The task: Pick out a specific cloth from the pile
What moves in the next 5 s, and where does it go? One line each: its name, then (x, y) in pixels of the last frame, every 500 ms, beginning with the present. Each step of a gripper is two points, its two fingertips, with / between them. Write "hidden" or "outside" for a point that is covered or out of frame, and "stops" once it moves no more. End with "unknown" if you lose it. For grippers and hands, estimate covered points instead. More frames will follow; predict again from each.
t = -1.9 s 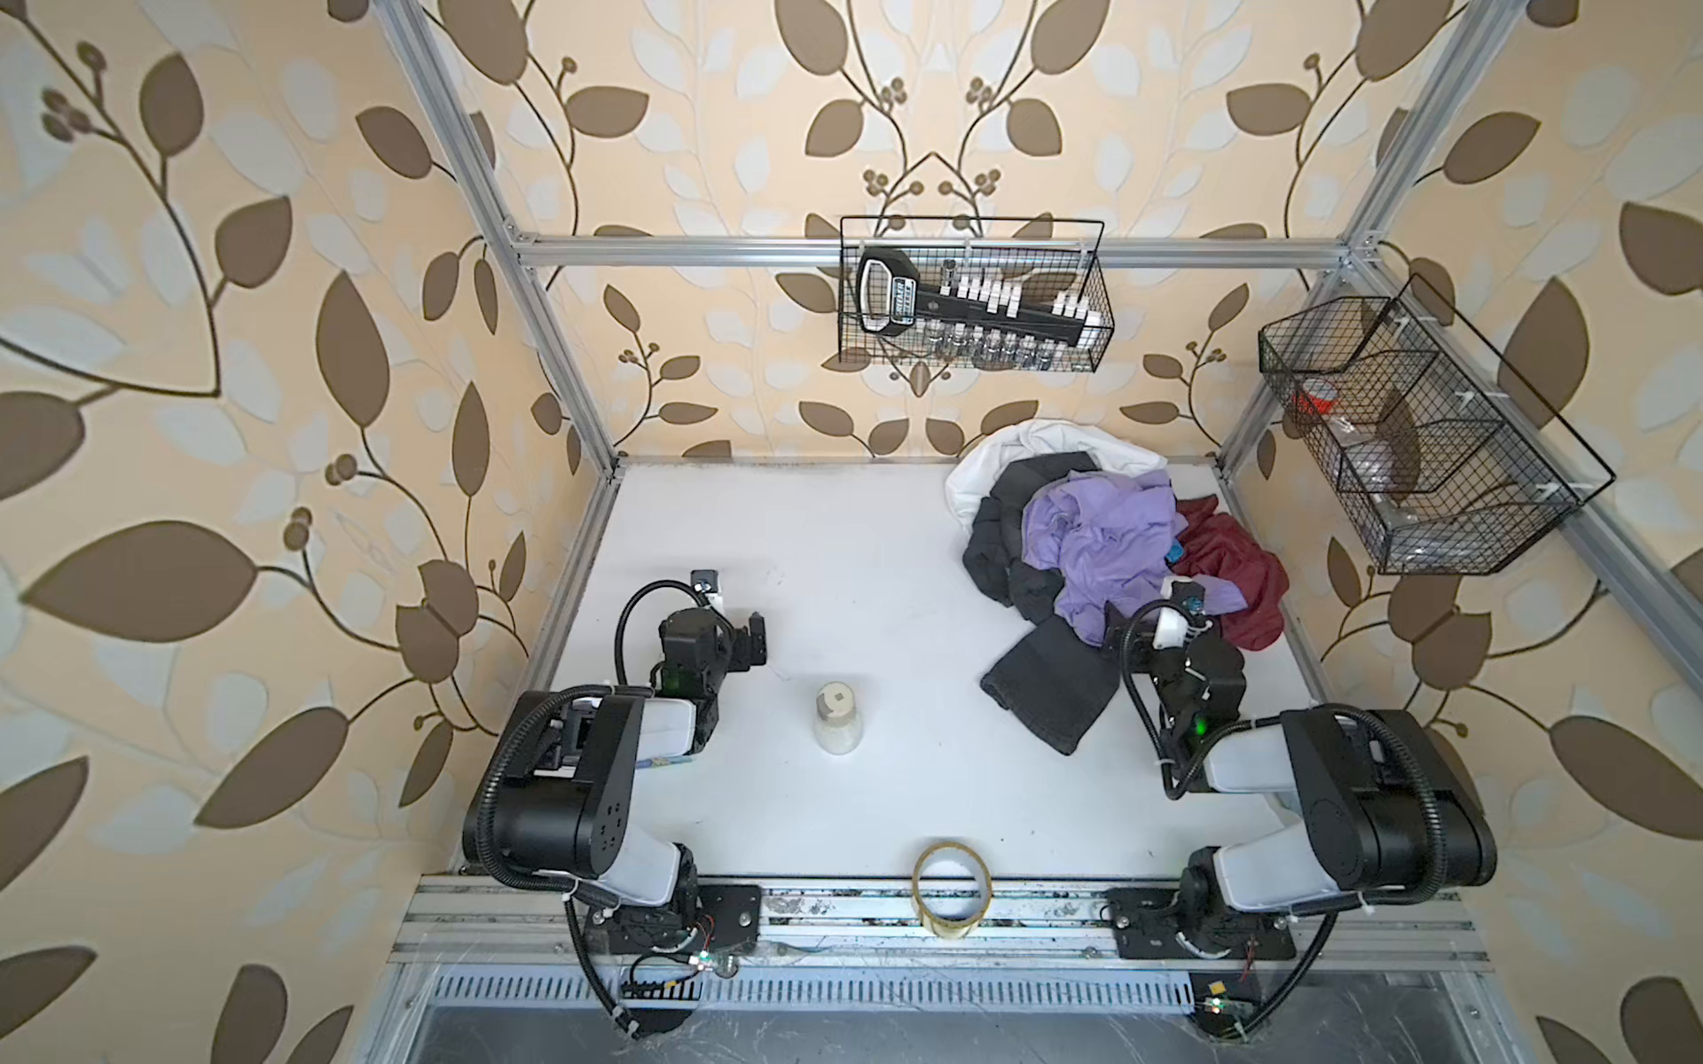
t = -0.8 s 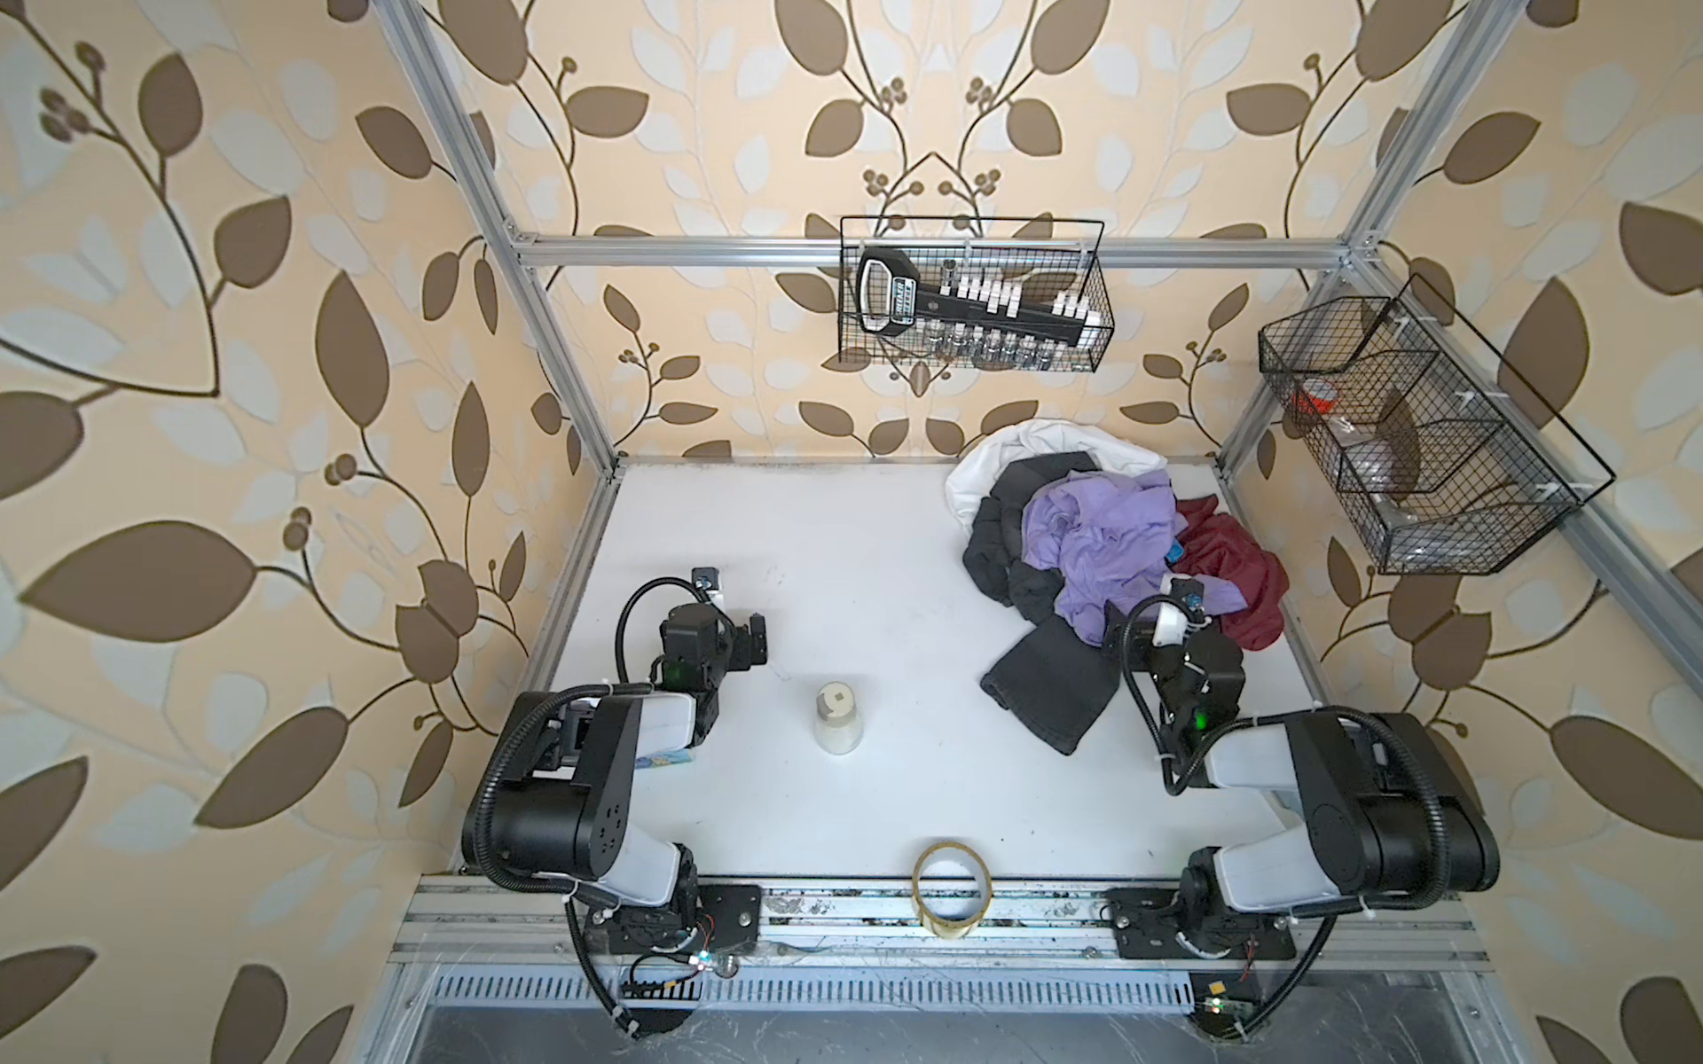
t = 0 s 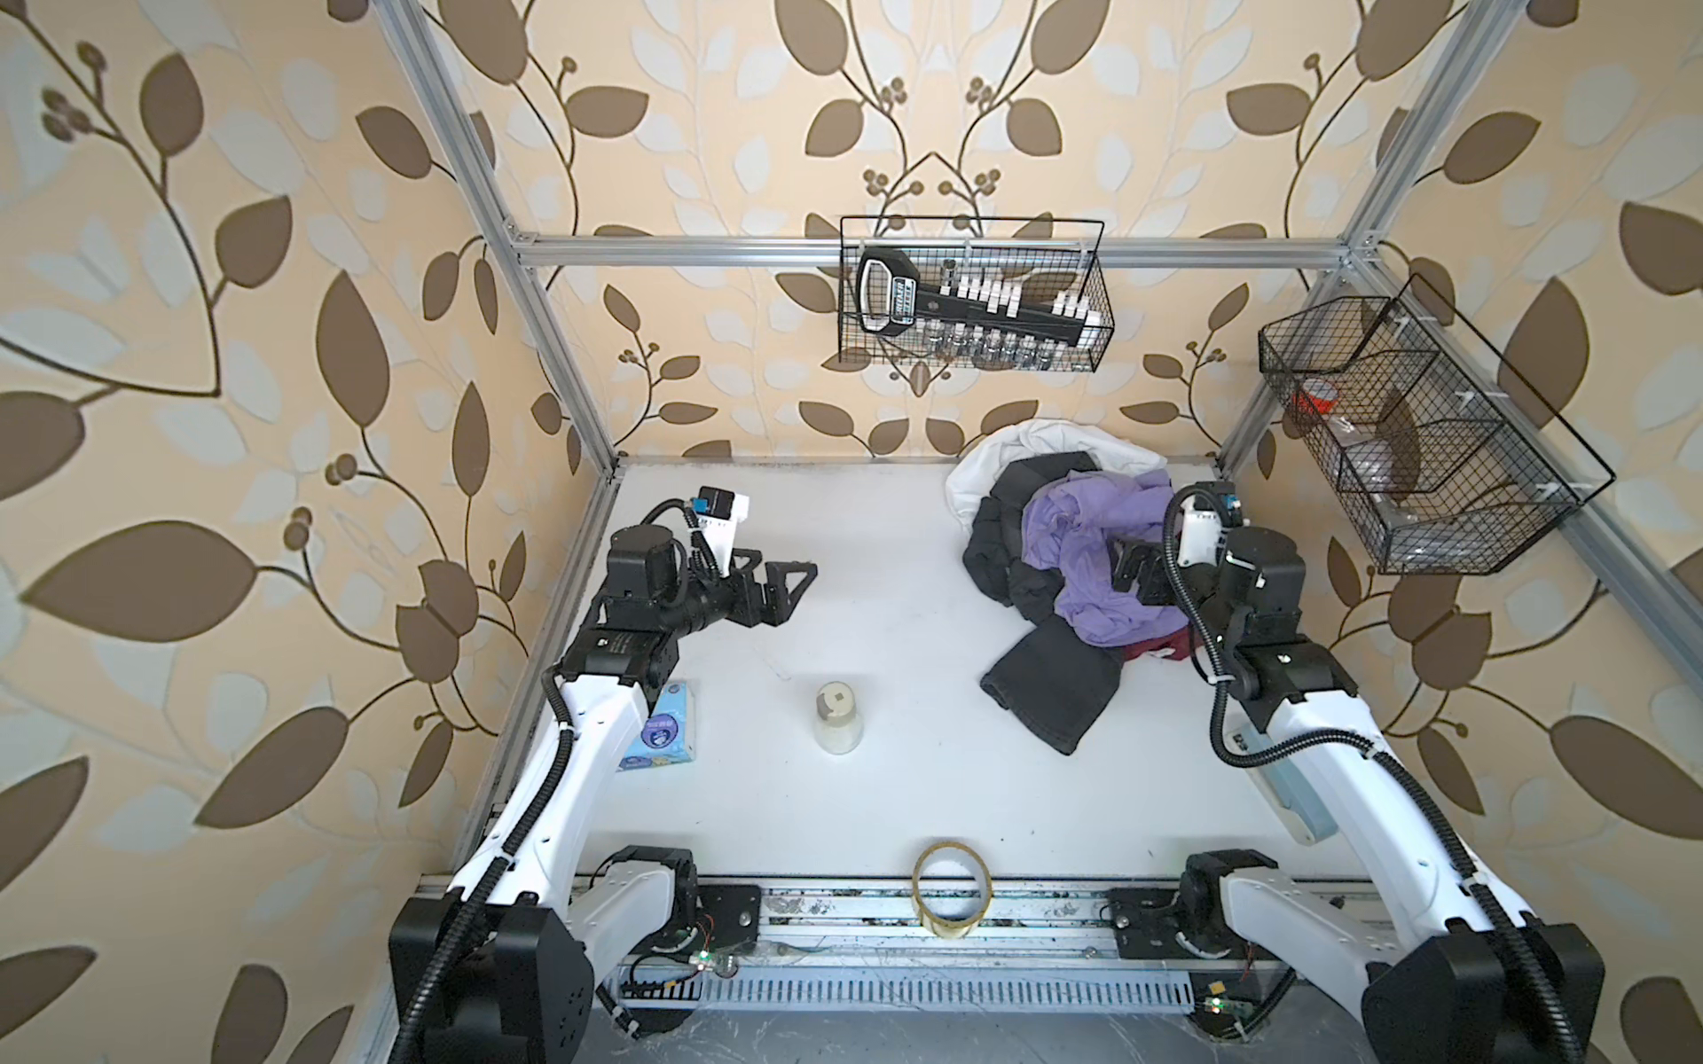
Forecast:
dark grey trousers: (1046, 601) (1046, 601) (1046, 601) (1046, 601) (1046, 601) (1046, 597) (1043, 545) (1075, 514) (1092, 471) (1107, 444) (1033, 480)
purple shirt: (1115, 551) (1115, 551) (1115, 551) (1115, 551) (1115, 551) (1124, 546) (1149, 538) (1180, 542) (1200, 567) stops
left gripper: (761, 553)/(817, 569) (822, 614)/(854, 641) (832, 617)/(861, 660) (833, 620)/(862, 665) (833, 622)/(862, 669) (833, 622)/(862, 670) stops
right gripper: (1107, 545)/(1144, 535) (1014, 593)/(1040, 572) (1000, 591)/(1022, 567) (1003, 588)/(1025, 567) (1009, 578)/(1020, 567) (1011, 557)/(1019, 549) (1076, 475)/(1084, 467) (1139, 431)/(1147, 423) (1172, 386)/(1180, 375) (1183, 350)/(1191, 337) (1085, 377)/(1093, 366)

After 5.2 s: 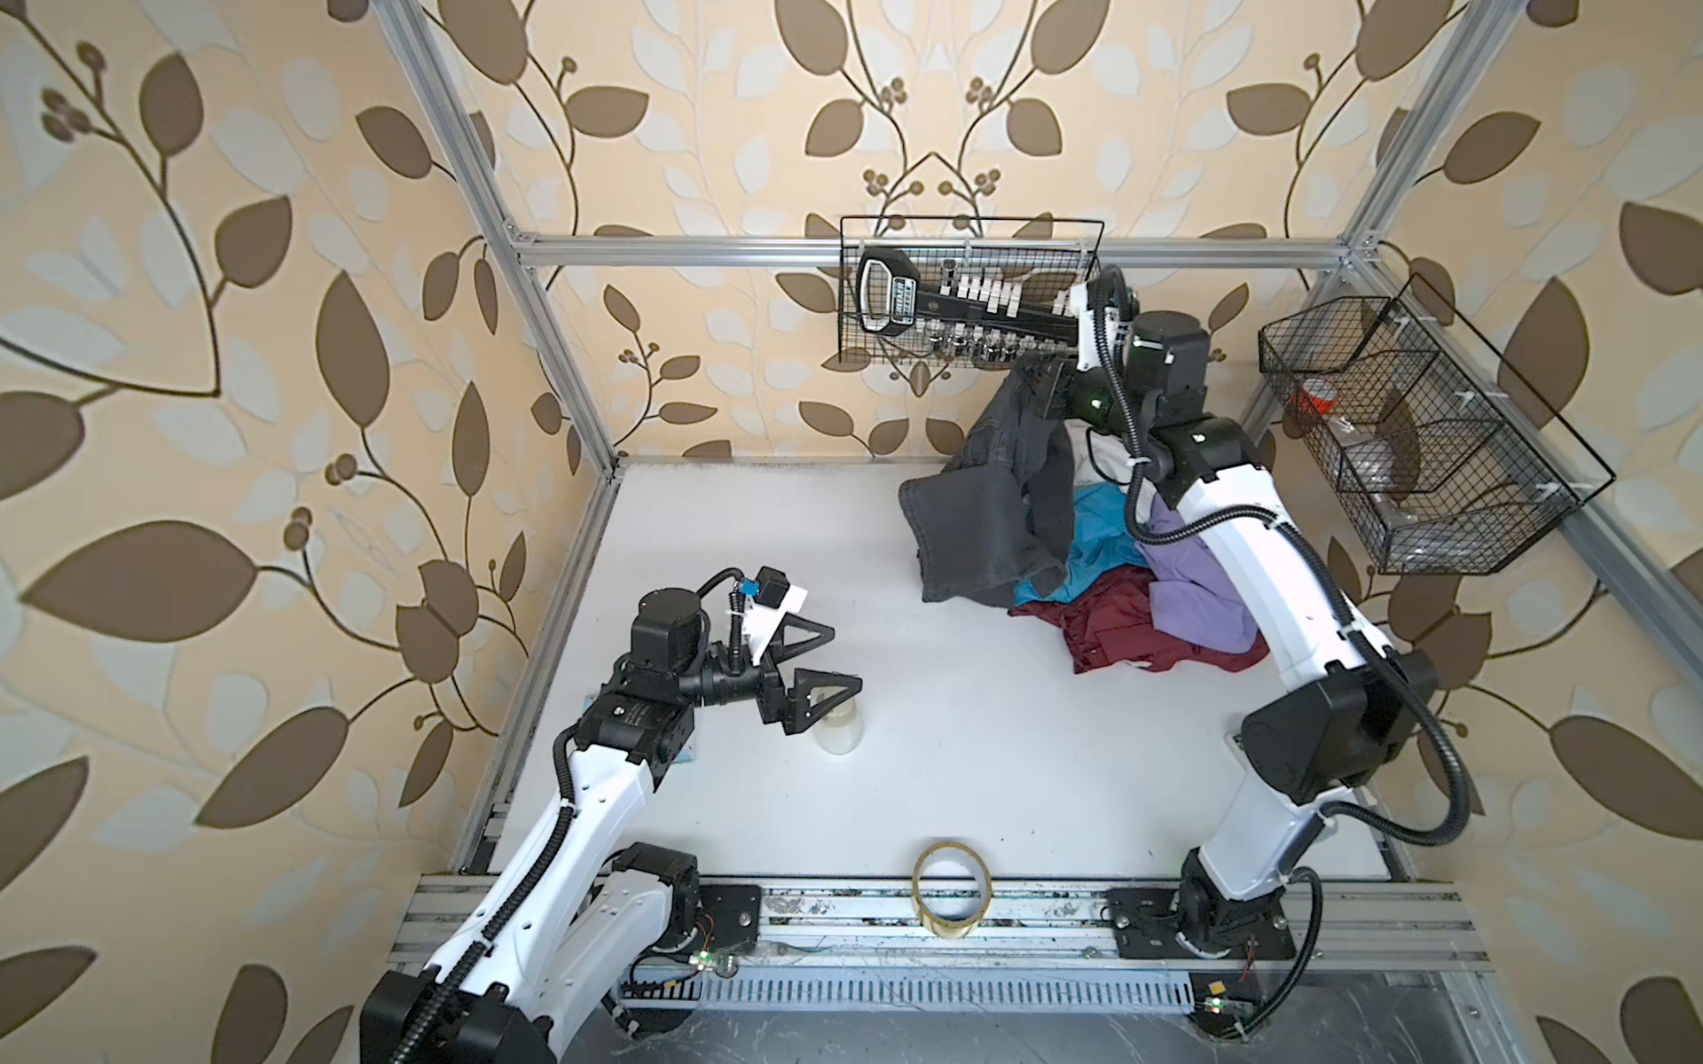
dark grey trousers: (1003, 495) (991, 549) (987, 585) (989, 585) (990, 585) (990, 585) (991, 586) (993, 572) (989, 518) (952, 446) (871, 377)
right gripper: (1046, 388)/(1054, 378) (999, 444)/(1009, 433) (945, 532)/(961, 519) (922, 572)/(942, 551) (914, 588)/(937, 563) (923, 581)/(939, 563) (925, 571)/(933, 563) (917, 528)/(925, 519) (908, 418)/(916, 406) (900, 319)/(908, 306) (876, 272)/(884, 259)

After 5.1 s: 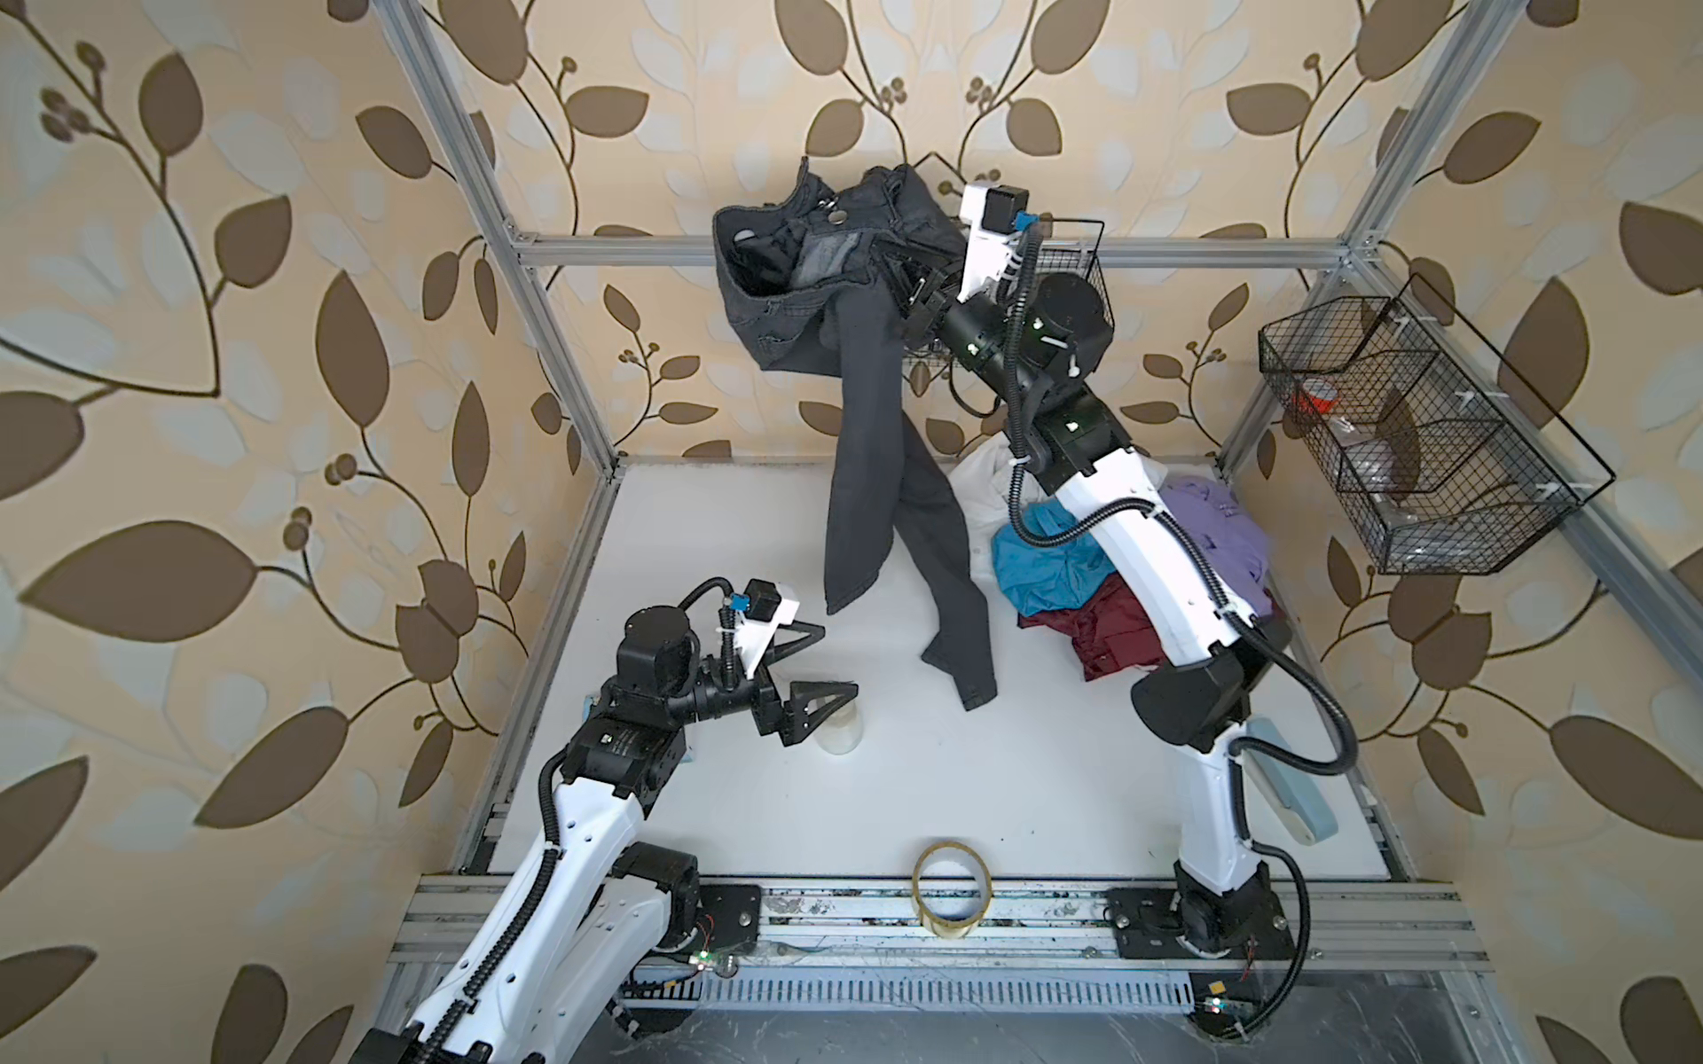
dark grey trousers: (860, 367) (843, 452) (864, 511) (879, 560) (849, 562) (812, 563) (781, 564) stops
left gripper: (825, 633)/(860, 689) (825, 633)/(860, 689) (825, 633)/(860, 689) (825, 633)/(860, 689) (825, 633)/(860, 688) (825, 633)/(860, 687) (825, 633)/(860, 686) (823, 631)/(858, 686) (818, 628)/(857, 680) (793, 623)/(829, 657) (748, 623)/(770, 629)
right gripper: (873, 266)/(881, 253) (833, 386)/(838, 375) (871, 465)/(875, 455) (897, 537)/(900, 527) (862, 558)/(862, 547) (822, 572)/(819, 561) (791, 585)/(782, 571) (801, 594)/(782, 568) (886, 583)/(869, 556) (1014, 580)/(1012, 558) (1099, 612)/(1114, 594)

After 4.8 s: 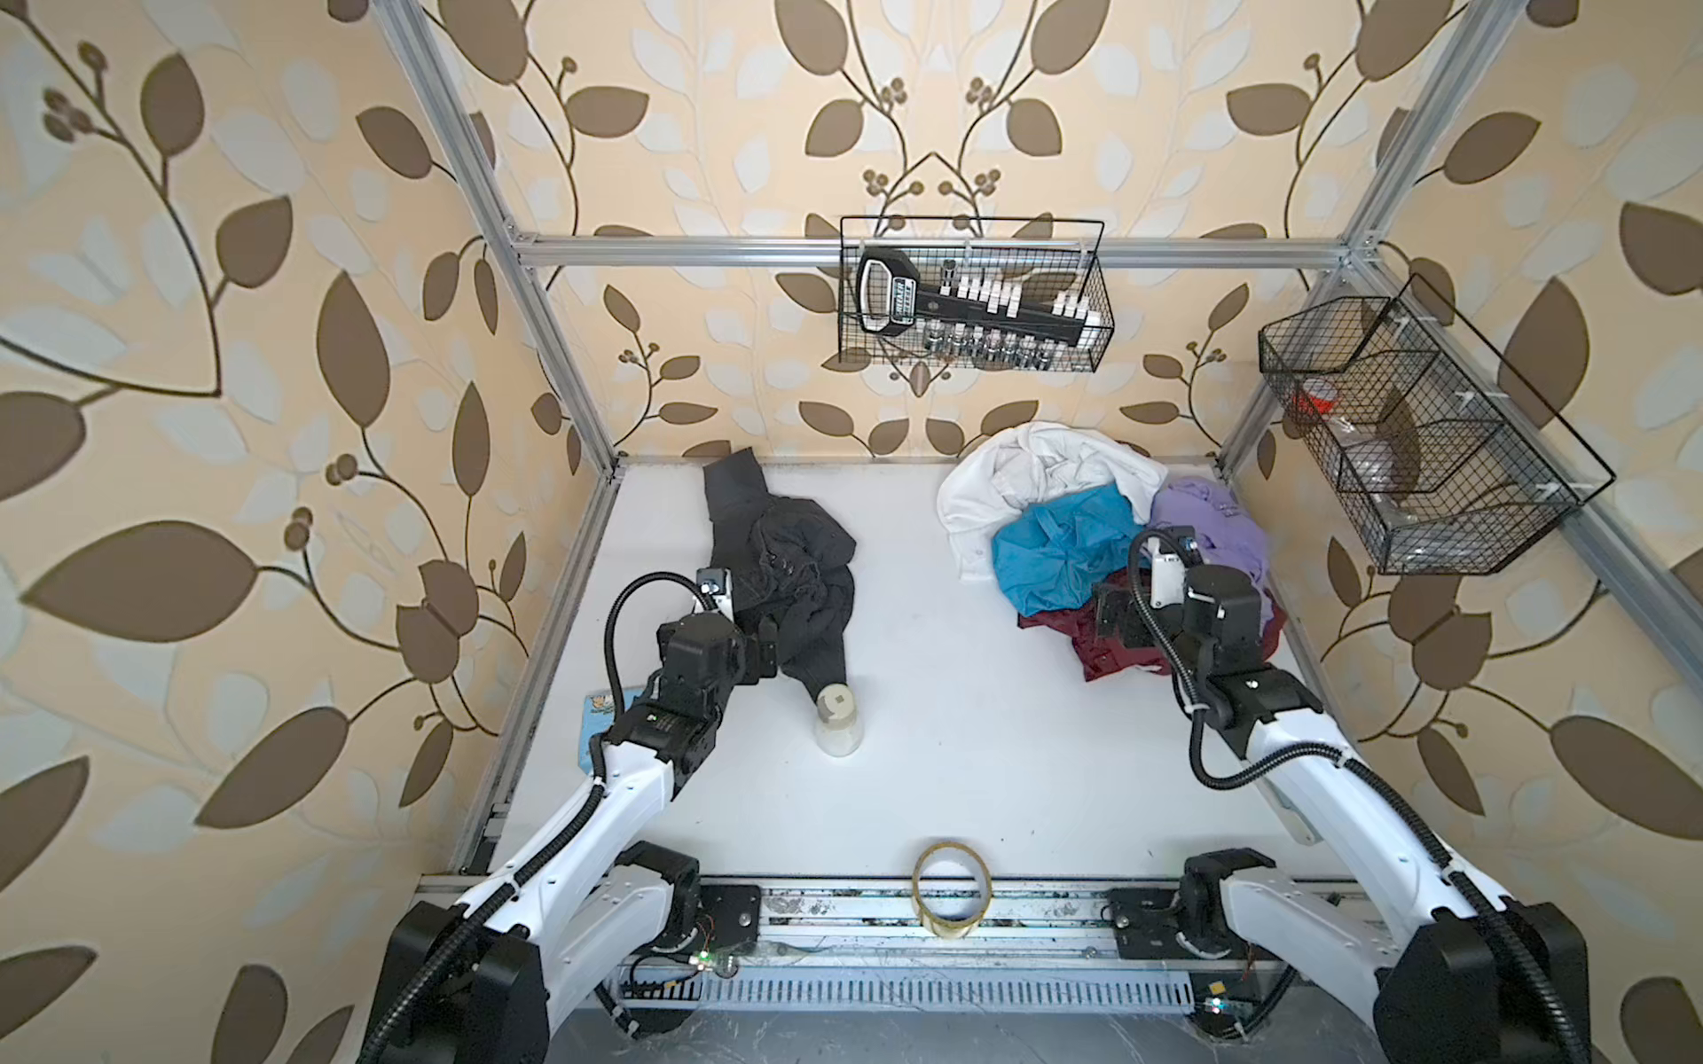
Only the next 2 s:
right gripper: (1094, 601)/(1110, 583) (1110, 633)/(1123, 617) stops

